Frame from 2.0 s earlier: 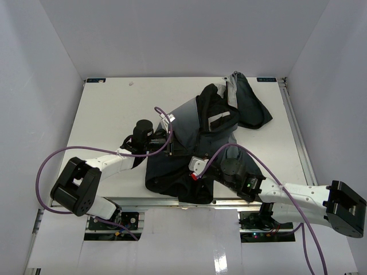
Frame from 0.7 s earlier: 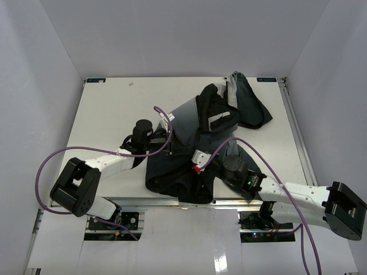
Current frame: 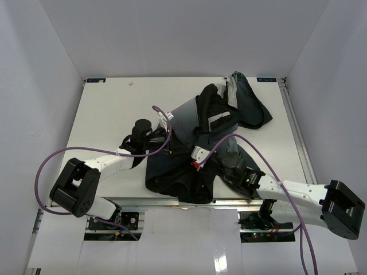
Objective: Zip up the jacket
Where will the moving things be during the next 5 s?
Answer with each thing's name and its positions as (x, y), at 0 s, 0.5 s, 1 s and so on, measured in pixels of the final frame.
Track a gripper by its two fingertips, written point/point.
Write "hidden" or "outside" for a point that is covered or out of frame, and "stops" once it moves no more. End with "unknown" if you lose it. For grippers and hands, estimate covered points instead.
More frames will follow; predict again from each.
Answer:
robot's right gripper: (191, 150)/(191, 150) (191, 149)/(191, 149) (191, 149)/(191, 149) (191, 148)/(191, 148) (191, 147)/(192, 146) (190, 146)/(191, 145) (191, 144)/(191, 144) (190, 144)/(191, 142) (193, 137)/(194, 137) (196, 135)/(197, 134) (206, 131)/(208, 129)

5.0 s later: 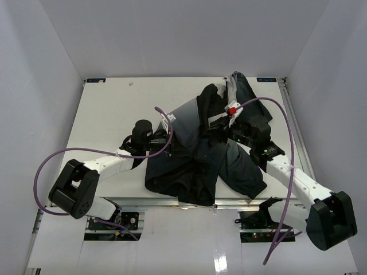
robot's right gripper: (206, 130)/(208, 128) (201, 148)/(202, 144) (200, 151)/(201, 146) (196, 153)/(196, 148) (194, 152)/(195, 147) (193, 150)/(193, 149) (192, 151)/(193, 149) (192, 153)/(192, 150) (193, 153)/(193, 153) (194, 155)/(194, 154) (193, 157)/(193, 155)

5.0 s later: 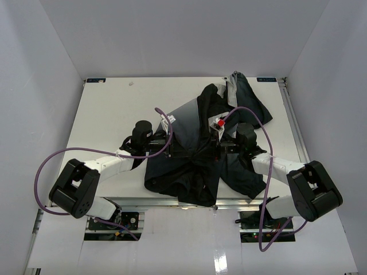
grey and black jacket: (208, 140) (208, 140) (208, 140) (208, 140) (208, 140) (208, 138) (203, 125) (207, 118) (193, 139) stops
robot's left gripper: (191, 155)/(191, 155) (191, 155)/(191, 155) (192, 157)/(192, 157) (193, 157)/(193, 157) (191, 158)/(191, 158) (177, 150)/(177, 150) (154, 155)/(154, 155) (160, 136)/(171, 137) (179, 110)/(188, 114) (187, 102)/(194, 112) (196, 115)/(197, 115)
robot's right gripper: (193, 157)/(193, 155) (193, 160)/(194, 157) (195, 156)/(195, 156) (197, 152)/(197, 152) (198, 136)/(198, 136) (204, 94)/(204, 94) (220, 65)/(220, 65) (215, 85)/(215, 85) (211, 101)/(211, 101) (209, 107)/(209, 107) (205, 106)/(205, 106)

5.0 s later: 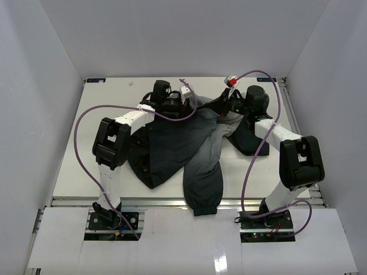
grey and black jacket: (193, 142) (193, 142) (188, 146) (182, 154) (179, 160) (179, 160) (179, 163) (177, 168) (174, 170) (173, 176) (173, 174)
robot's left gripper: (197, 115)/(197, 115) (193, 120)/(193, 120) (185, 120)/(185, 120) (181, 136)/(181, 136) (180, 153)/(180, 153) (180, 154)/(180, 154) (180, 155)/(180, 155) (180, 146)/(189, 149) (187, 106)/(196, 110) (195, 137)/(195, 137) (191, 125)/(191, 125)
robot's right gripper: (205, 105)/(205, 105) (203, 101)/(203, 101) (203, 93)/(203, 93) (229, 74)/(229, 74) (213, 99)/(213, 99) (192, 100)/(196, 96) (195, 107)/(200, 103) (201, 123)/(209, 119) (200, 121)/(209, 116) (207, 122)/(221, 121) (203, 115)/(203, 115)

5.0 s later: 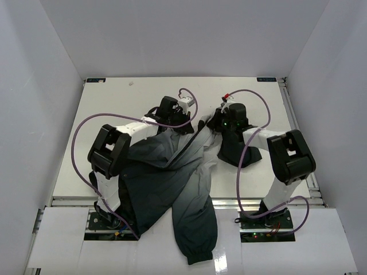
grey and black jacket: (173, 176) (174, 145) (172, 154) stops
robot's left gripper: (193, 131)/(193, 131) (176, 93)/(176, 93) (177, 124)/(177, 124) (176, 126)/(176, 126) (177, 131)/(177, 131) (175, 132)/(175, 132) (176, 133)/(176, 133) (176, 127)/(181, 129) (186, 129)/(191, 133) (188, 138)/(188, 138) (180, 134)/(180, 134)
robot's right gripper: (206, 124)/(208, 124) (196, 82)/(196, 82) (199, 122)/(199, 122) (206, 114)/(211, 111) (185, 107)/(185, 107) (194, 117)/(194, 117) (187, 103)/(192, 101) (188, 122)/(194, 115) (193, 128)/(196, 120) (192, 128)/(192, 127) (192, 119)/(192, 119)

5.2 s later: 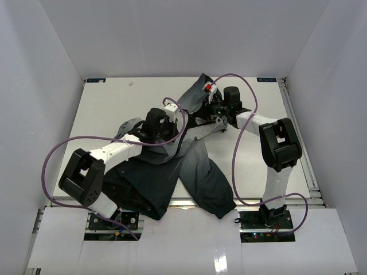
robot's left gripper: (178, 134)/(178, 134) (178, 132)/(183, 134) (185, 137)/(185, 137) (183, 128)/(183, 128) (183, 136)/(183, 136) (181, 139)/(181, 139) (181, 140)/(181, 140) (179, 141)/(179, 141) (179, 141)/(179, 141) (181, 143)/(181, 143) (181, 144)/(181, 144)
robot's right gripper: (194, 114)/(194, 114) (196, 112)/(196, 112) (195, 115)/(195, 115) (195, 114)/(195, 114) (193, 111)/(196, 109) (192, 120)/(195, 116) (182, 135)/(187, 128) (184, 132)/(185, 131) (189, 128)/(189, 128) (190, 128)/(195, 125) (187, 133)/(191, 130)

